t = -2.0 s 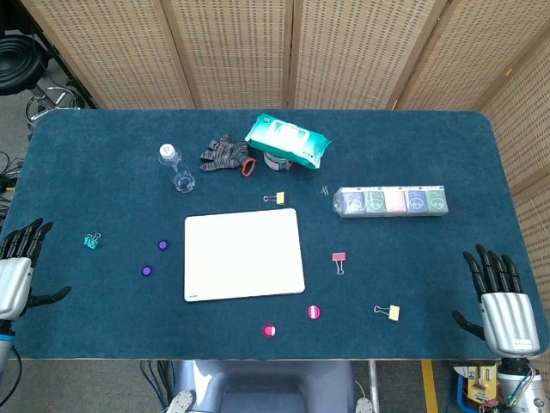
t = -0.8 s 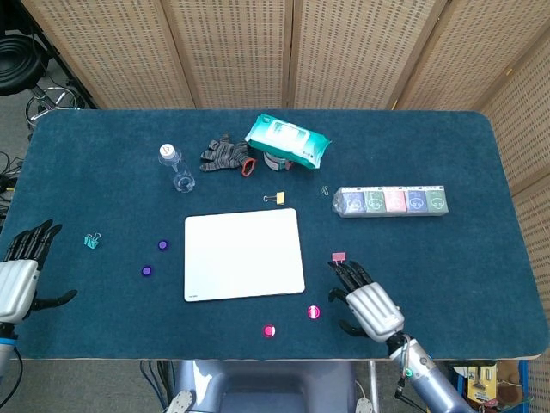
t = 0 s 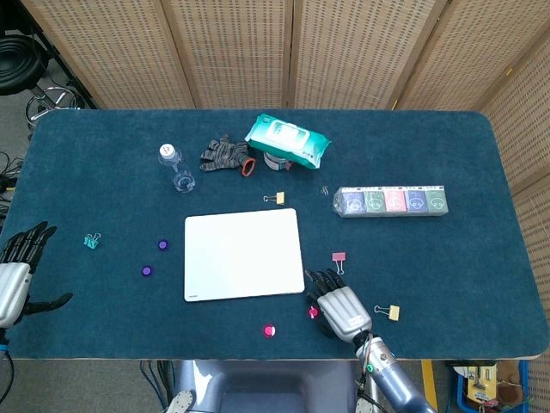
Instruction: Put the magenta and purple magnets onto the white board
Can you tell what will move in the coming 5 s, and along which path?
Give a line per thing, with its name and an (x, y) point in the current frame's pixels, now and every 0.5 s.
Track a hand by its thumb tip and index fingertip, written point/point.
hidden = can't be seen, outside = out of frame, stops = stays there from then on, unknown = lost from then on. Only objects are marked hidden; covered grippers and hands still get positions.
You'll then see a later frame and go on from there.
magenta magnet: (314, 312) (314, 312) (314, 312) (313, 317) (305, 301) (285, 280) (282, 272) hidden (282, 272) stops
right robot hand: (317, 322)/(308, 302) (318, 321)/(308, 304) (319, 322)/(310, 305) (317, 324)/(312, 310) (310, 308)/(305, 294) (289, 287)/(286, 274) (285, 290)/(274, 263) (276, 329)/(258, 301) (271, 338)/(250, 321) (270, 339)/(255, 322) (271, 339)/(261, 324)

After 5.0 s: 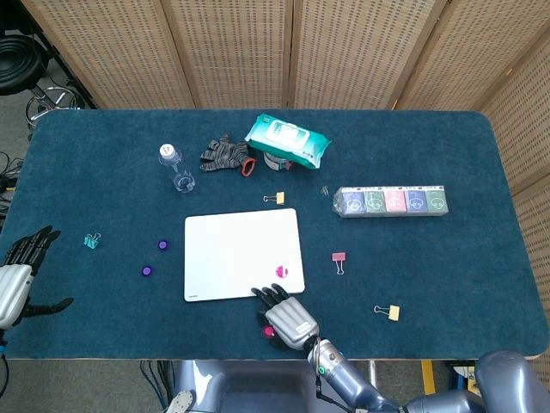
magenta magnet: (269, 330) (272, 331) (269, 306) (282, 266) (283, 253) (286, 247) stops
left robot hand: (73, 299)/(60, 231) (74, 299)/(61, 231) (74, 300)/(62, 232) (75, 301)/(63, 234) (75, 302)/(64, 235) (76, 302)/(64, 235) (77, 301)/(67, 234) (95, 300)/(93, 236) (119, 287)/(124, 249) (132, 281)/(138, 255) (143, 282)/(149, 258)
right robot hand: (271, 339)/(261, 324) (274, 339)/(266, 324) (268, 314)/(264, 299) (281, 274)/(279, 259) (282, 260)/(281, 246) (283, 256)/(280, 237) (295, 254)/(290, 231) (376, 274)/(372, 220) (433, 301)/(442, 243) (448, 314)/(463, 255) (450, 315)/(466, 257)

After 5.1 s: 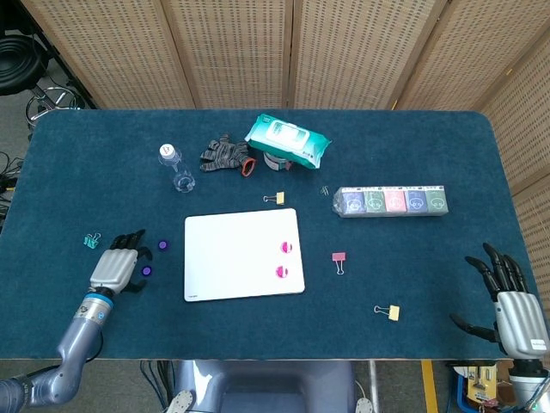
purple magnet: (146, 271) (146, 271) (146, 270) (149, 267) (170, 259) (202, 263) (212, 269) stops
left robot hand: (145, 282)/(151, 259) (150, 280)/(154, 262) (149, 277)/(150, 265) (151, 274)/(153, 262) (171, 266)/(176, 254) (203, 271)/(209, 260) (212, 277)/(219, 266) (198, 270)/(209, 250) (174, 255)/(185, 228) (162, 254)/(169, 232) (164, 252)/(168, 237)

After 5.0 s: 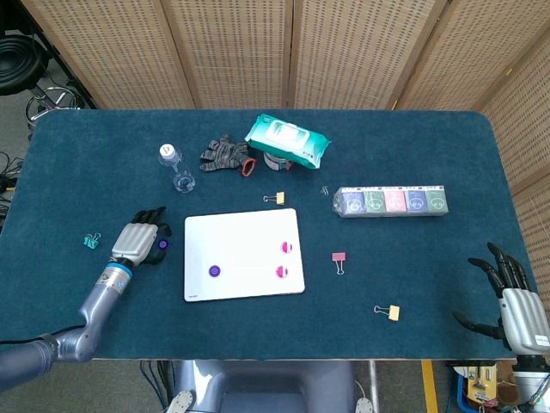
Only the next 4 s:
purple magnet: (162, 244) (162, 244) (162, 244) (164, 244) (169, 242) (190, 240) (213, 244) (217, 247) (220, 248)
left robot hand: (164, 252)/(168, 237) (162, 251)/(165, 237) (156, 254)/(162, 240) (162, 252)/(166, 239) (167, 249)/(171, 236) (188, 246)/(194, 234) (211, 251)/(218, 239) (215, 253)/(223, 242) (218, 255)/(225, 243)

